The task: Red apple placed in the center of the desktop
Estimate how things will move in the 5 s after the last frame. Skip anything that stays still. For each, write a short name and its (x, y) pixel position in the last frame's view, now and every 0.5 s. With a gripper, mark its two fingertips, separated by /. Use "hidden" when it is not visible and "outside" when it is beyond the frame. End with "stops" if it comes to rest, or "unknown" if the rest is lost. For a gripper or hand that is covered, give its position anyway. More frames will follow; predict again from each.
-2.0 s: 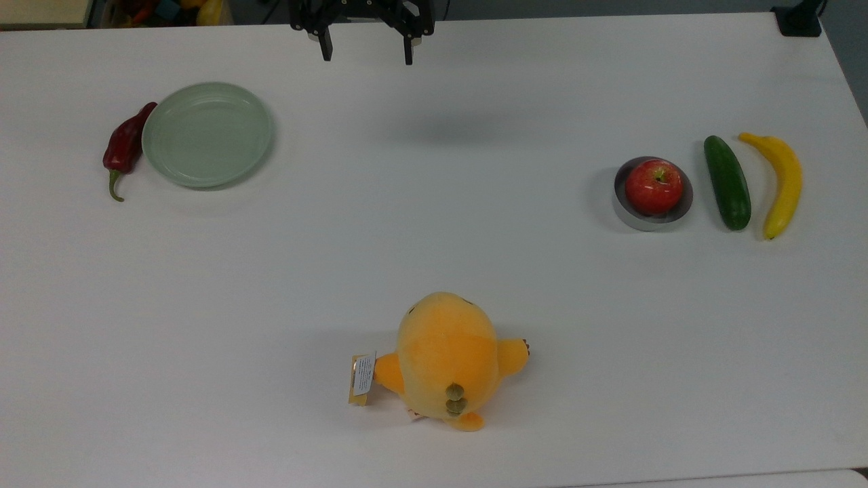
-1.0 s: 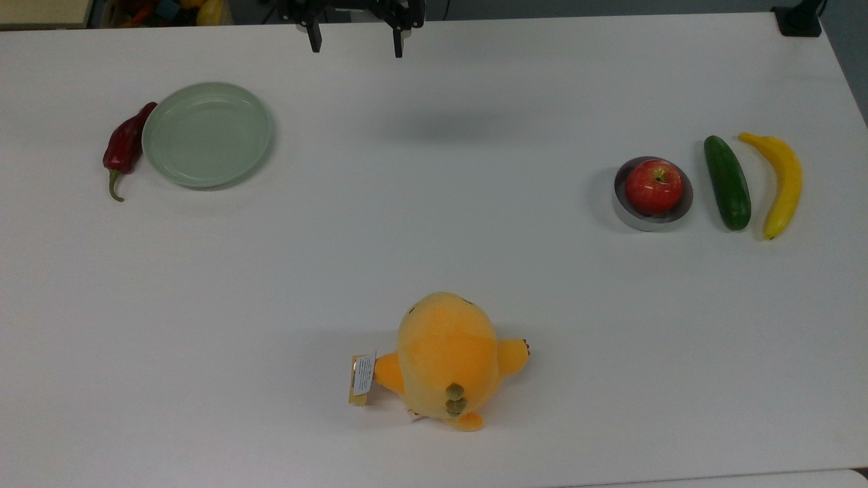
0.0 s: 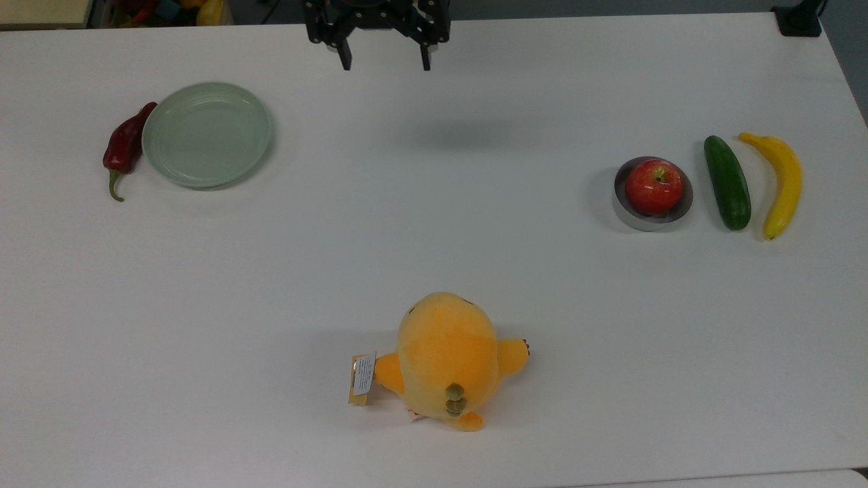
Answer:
red apple: (654, 188) (654, 188) (654, 188) (654, 188) (654, 188) (654, 188) (654, 188) (653, 188) (649, 189) (663, 183) (667, 128)
gripper: (351, 66)/(423, 66) (433, 102)/(503, 94) (527, 137)/(593, 123) (589, 171)/(650, 156) (617, 179)/(673, 162) (637, 174)/(690, 155) (641, 187)/(694, 167) (634, 194)/(684, 174) (635, 198)/(672, 183) (643, 194)/(680, 179) (650, 136)/(693, 120)

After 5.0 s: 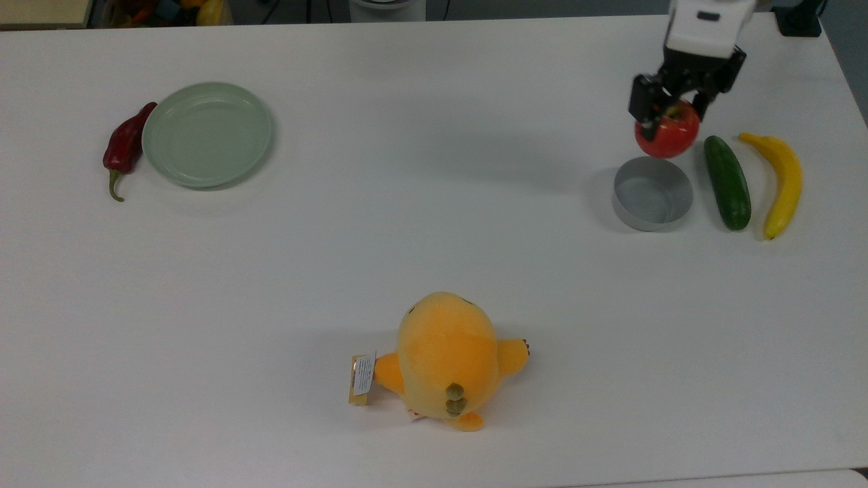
red apple: (667, 127) (557, 108) (459, 129) (441, 141) (427, 171) (420, 176) (416, 177) (410, 176) (410, 174) stops
gripper: (650, 135)/(692, 119) (537, 113)/(586, 102) (437, 134)/(486, 127) (421, 146)/(466, 140) (407, 182)/(451, 176) (400, 183)/(444, 179) (396, 184)/(442, 179) (390, 182)/(447, 177) (390, 172)/(449, 166) (337, 124)/(406, 130) (282, 73)/(352, 81)

